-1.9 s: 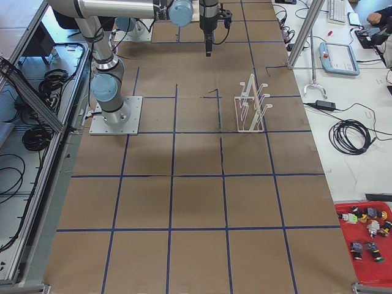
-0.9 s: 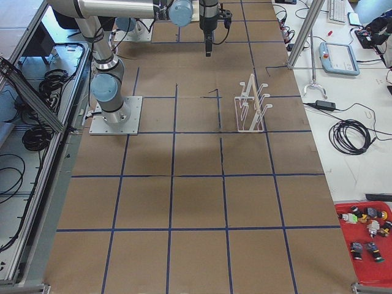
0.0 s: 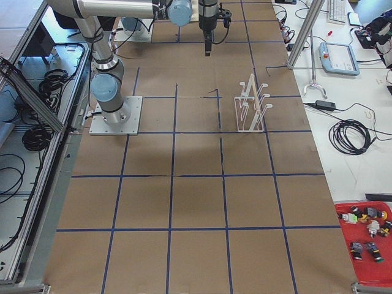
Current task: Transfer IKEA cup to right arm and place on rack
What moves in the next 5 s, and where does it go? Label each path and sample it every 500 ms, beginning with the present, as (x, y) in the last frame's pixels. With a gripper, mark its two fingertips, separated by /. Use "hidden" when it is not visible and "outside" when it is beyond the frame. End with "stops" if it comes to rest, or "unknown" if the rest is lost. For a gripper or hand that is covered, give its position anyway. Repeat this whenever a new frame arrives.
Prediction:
robot's left gripper: outside outside outside outside/(210, 4) (210, 6)/(210, 13) (207, 8)/(208, 15) (207, 7)/(208, 14) (208, 9)/(208, 13) (209, 10)/(209, 10) outside outside
robot's right gripper: (207, 44)/(208, 56) (206, 43)/(207, 55) (205, 43)/(206, 55) (206, 46)/(206, 57) (206, 47)/(206, 59) (213, 46)/(214, 58) (230, 28)/(233, 43) (237, 14)/(236, 33) (234, 10)/(230, 30) (225, 8)/(220, 27) (219, 6)/(216, 25)

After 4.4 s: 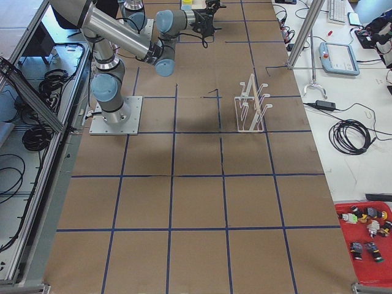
white cup: hidden hidden hidden hidden hidden (231, 0) (230, 4) (228, 11) (226, 15) (224, 19) (223, 20)
robot's left gripper: outside outside outside outside outside outside (222, 2)/(222, 2) (222, 11)/(221, 11) (221, 20)/(220, 20) (218, 20)/(217, 20) (216, 20)/(216, 20)
robot's right gripper: (226, 8)/(221, 27) (219, 7)/(216, 25) (219, 5)/(216, 24) (219, 6)/(216, 24) (219, 5)/(216, 24) (219, 6)/(216, 25) (220, 8)/(216, 26) (222, 16)/(215, 32) (223, 20)/(214, 34) (225, 20)/(216, 35) (225, 23)/(215, 36)

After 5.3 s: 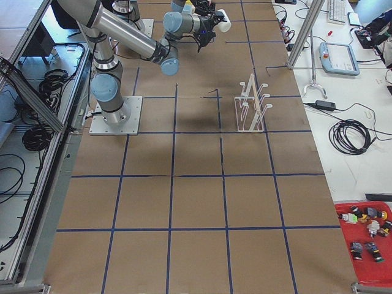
white cup: (223, 20) (223, 20) (223, 20) (223, 21) (223, 21) (224, 21) (224, 21) (224, 21) (225, 21) (226, 20) (231, 27)
robot's left gripper: (216, 19)/(216, 20) (216, 19)/(216, 19) (217, 19)/(216, 19) (217, 19)/(216, 19) (217, 19)/(216, 19) (217, 19)/(216, 19) (217, 18)/(217, 19) (218, 18)/(217, 18) (222, 16)/(217, 18) (226, 11)/(215, 15) outside/(221, 3)
robot's right gripper: (226, 22)/(216, 34) (227, 18)/(217, 31) (227, 18)/(216, 31) (229, 17)/(218, 30) (231, 17)/(221, 30) (232, 17)/(221, 30) (231, 18)/(222, 29) (231, 18)/(223, 28) (231, 18)/(223, 28) (231, 17)/(223, 27) (237, 19)/(231, 31)

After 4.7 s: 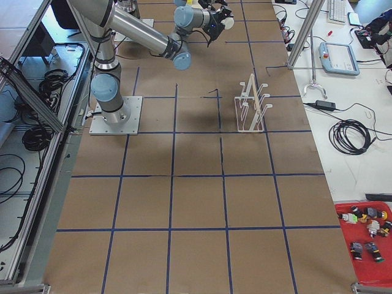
white cup: (226, 20) (236, 34) (247, 47) (256, 57) (265, 62) (273, 68) (274, 72) (271, 75) (267, 79) (265, 84) (262, 89)
robot's left gripper: (228, 6)/(217, 10) outside outside (236, 1)/(235, 6) outside outside outside outside outside outside (188, 3)/(188, 9)
robot's right gripper: (233, 17)/(225, 28) (242, 23)/(237, 37) (252, 41)/(250, 55) (264, 53)/(264, 66) (273, 56)/(275, 68) (278, 61)/(280, 72) (279, 65)/(281, 76) (275, 70)/(277, 81) (270, 73)/(272, 84) (268, 69)/(271, 83) (270, 65)/(273, 79)

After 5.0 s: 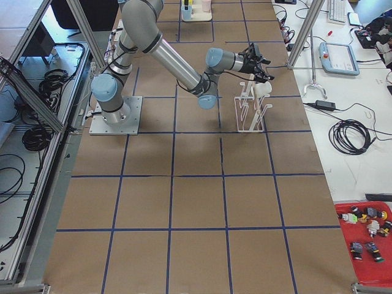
light blue cup: (187, 12) hidden hidden hidden (187, 1) hidden hidden hidden hidden hidden hidden
robot's left gripper: (188, 4)/(188, 10) (186, 9)/(185, 15) (185, 9)/(185, 16) (185, 11)/(185, 14) (189, 7)/(189, 7) outside outside outside outside outside outside
robot's right gripper: (270, 63)/(274, 78) (270, 44)/(274, 59) (258, 33)/(262, 48) (247, 23)/(247, 42) (239, 19)/(235, 38) (238, 19)/(232, 37) (238, 20)/(231, 37) (237, 22)/(230, 39) (236, 24)/(229, 41) (236, 25)/(229, 42) (234, 26)/(226, 43)

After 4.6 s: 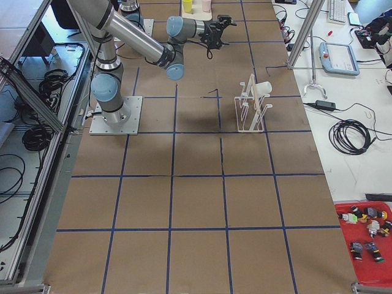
robot's left gripper: outside (225, 1)/(225, 1) (221, 9)/(220, 9) (216, 12)/(216, 12) (215, 12)/(214, 12) stops
robot's right gripper: (236, 26)/(229, 43) (233, 25)/(226, 42) (228, 20)/(220, 35) (227, 20)/(219, 34) (225, 17)/(217, 31) (223, 12)/(215, 26) (224, 10)/(216, 25) (225, 11)/(217, 25) (227, 9)/(219, 23) stops

